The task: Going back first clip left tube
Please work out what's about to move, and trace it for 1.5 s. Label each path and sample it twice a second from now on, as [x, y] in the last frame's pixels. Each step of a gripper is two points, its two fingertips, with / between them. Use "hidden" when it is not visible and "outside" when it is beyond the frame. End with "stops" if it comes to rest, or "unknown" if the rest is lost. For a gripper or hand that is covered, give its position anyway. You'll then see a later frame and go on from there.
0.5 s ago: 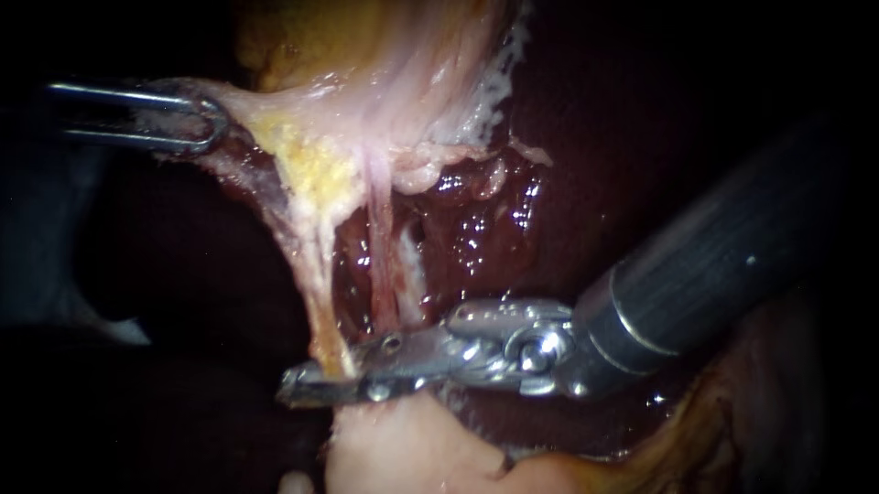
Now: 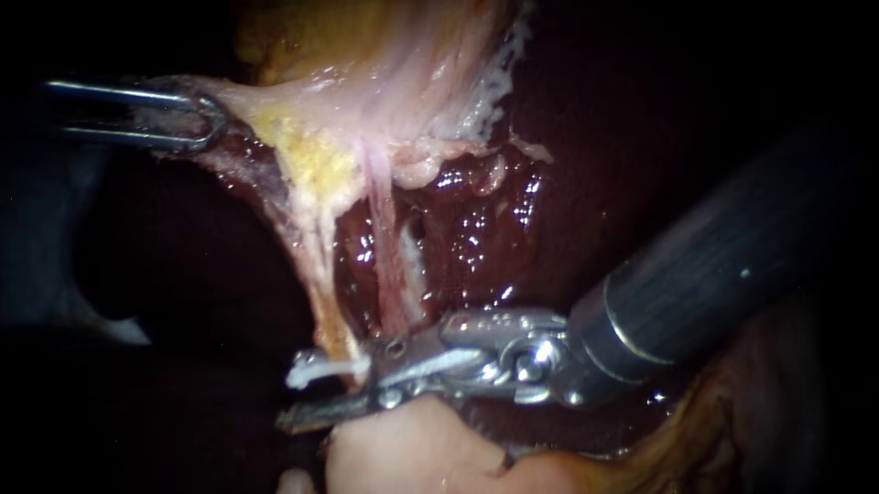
left gripper: [224, 123]/[218, 115] [223, 123]/[217, 115] [222, 123]/[217, 115] [246, 127]/[241, 119]
right gripper: [295, 361]/[279, 423] [352, 321]/[345, 397] [472, 262]/[468, 351] [506, 241]/[502, 329]

